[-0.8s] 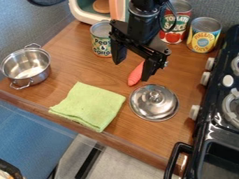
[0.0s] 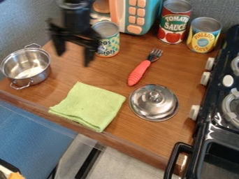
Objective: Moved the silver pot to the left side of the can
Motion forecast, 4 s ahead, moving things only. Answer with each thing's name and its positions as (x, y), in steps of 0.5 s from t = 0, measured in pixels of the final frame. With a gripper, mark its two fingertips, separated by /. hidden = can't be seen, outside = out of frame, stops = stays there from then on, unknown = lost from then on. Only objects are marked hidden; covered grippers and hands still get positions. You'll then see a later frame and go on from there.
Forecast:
silver pot: (26, 67) (26, 67) (26, 66) (42, 62) (59, 59) (63, 54) (60, 48) (61, 45) (63, 45)
black robot gripper: (60, 55)/(86, 66) (29, 70)/(54, 76) (37, 74)/(47, 78) (53, 66)/(61, 70) (70, 59)/(75, 62) (75, 54)/(79, 56) (72, 50)/(76, 52) (72, 48)/(78, 50) (69, 42)/(83, 49)

